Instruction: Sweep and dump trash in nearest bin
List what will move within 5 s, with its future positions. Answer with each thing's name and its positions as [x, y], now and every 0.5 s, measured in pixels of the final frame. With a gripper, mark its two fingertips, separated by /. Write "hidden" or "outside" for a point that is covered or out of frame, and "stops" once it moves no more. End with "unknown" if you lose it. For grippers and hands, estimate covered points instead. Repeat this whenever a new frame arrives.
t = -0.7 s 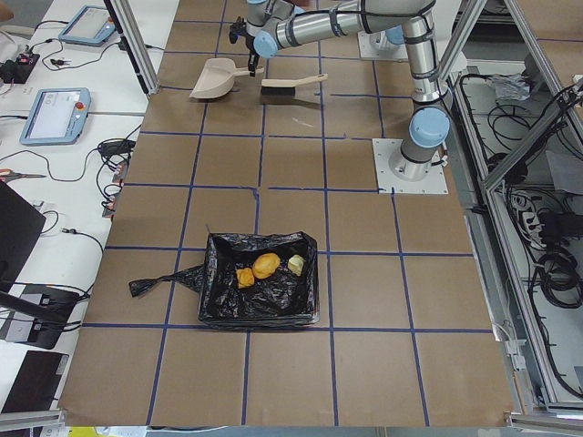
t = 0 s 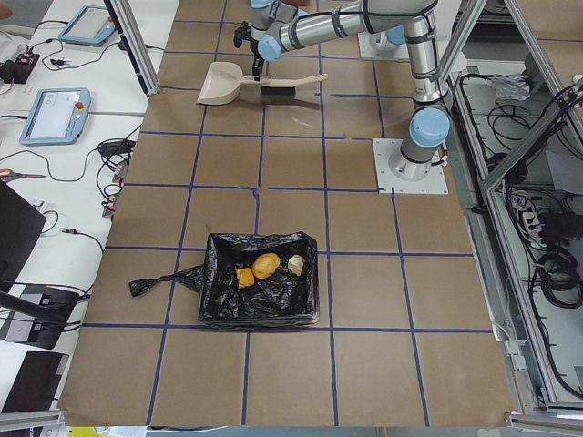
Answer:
robot's left gripper: [258, 82]/[259, 76] [247, 82]/[252, 67] [242, 81]/[247, 65] [244, 76]/[249, 59] [261, 70]/[265, 52] [263, 67]/[266, 48] stops

